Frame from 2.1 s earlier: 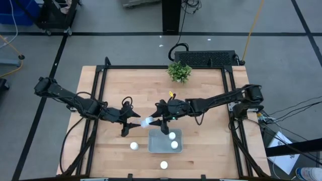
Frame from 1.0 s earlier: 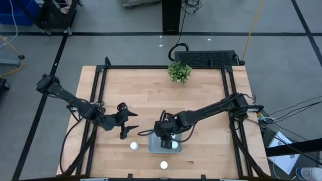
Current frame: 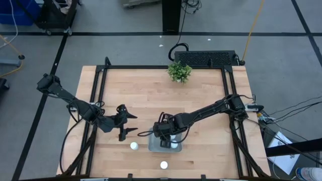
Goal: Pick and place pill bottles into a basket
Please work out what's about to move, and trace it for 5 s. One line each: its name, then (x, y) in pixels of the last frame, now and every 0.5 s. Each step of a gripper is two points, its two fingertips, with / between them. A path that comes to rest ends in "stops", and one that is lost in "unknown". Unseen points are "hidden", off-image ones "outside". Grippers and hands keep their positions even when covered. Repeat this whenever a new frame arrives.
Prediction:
white pill bottle: (134, 146) (134, 146) (134, 146) (134, 146) (134, 146) (135, 146) (136, 145) (138, 142) (143, 138) (149, 134) (154, 133)
robot's left gripper: (137, 118)/(138, 128) (137, 118)/(138, 128) (136, 129)/(136, 138) (134, 140)/(132, 150) (135, 141)/(134, 150) (135, 141)/(135, 150) (136, 143)/(136, 149) (139, 140)/(138, 146) (145, 130)/(144, 136) (150, 125)/(149, 131) (156, 131)/(154, 137)
robot's right gripper: (161, 135)/(162, 130) (160, 138)/(161, 130) (160, 140)/(160, 131) (160, 136)/(161, 127) (160, 136)/(161, 127) (160, 136)/(160, 127) (160, 136)/(160, 127) (160, 133)/(161, 125) (166, 130)/(167, 122) (180, 120)/(181, 112) (181, 119)/(182, 111)

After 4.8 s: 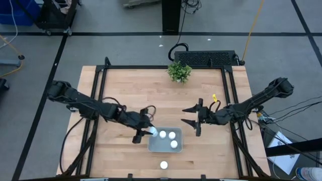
robot's left gripper: (154, 128)/(153, 134) (157, 132)/(156, 138) (157, 131)/(156, 137) (156, 129)/(155, 138) (156, 128)/(155, 137) (158, 141)/(155, 150) (165, 156)/(161, 167) (165, 159)/(161, 171) (167, 161)/(162, 172) (166, 161)/(162, 171) (167, 163)/(163, 172)

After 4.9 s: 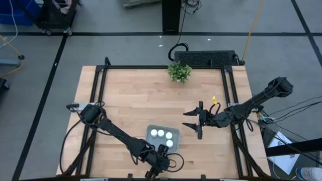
robot's left gripper: (167, 163)/(163, 172) (167, 164)/(164, 170) (165, 160)/(163, 166) (163, 146)/(161, 153) (164, 141)/(162, 147) (164, 141)/(162, 146) (164, 138)/(163, 146) (162, 136)/(160, 143) (141, 135)/(138, 142) (127, 127)/(123, 135) (121, 118)/(118, 125)
robot's right gripper: (182, 123)/(183, 114) (182, 123)/(183, 114) (182, 123)/(183, 114) (182, 123)/(183, 114) (182, 123)/(183, 115) (182, 123)/(183, 115) (182, 123)/(183, 115) (182, 122)/(183, 114) (189, 124)/(189, 116) (199, 124)/(197, 116) (205, 119)/(202, 111)

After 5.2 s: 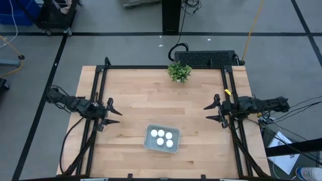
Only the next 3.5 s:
robot's left gripper: (122, 115)/(120, 122) (124, 108)/(123, 114) stops
robot's right gripper: (206, 117)/(204, 109) (202, 116)/(201, 108) (203, 110)/(203, 102) stops

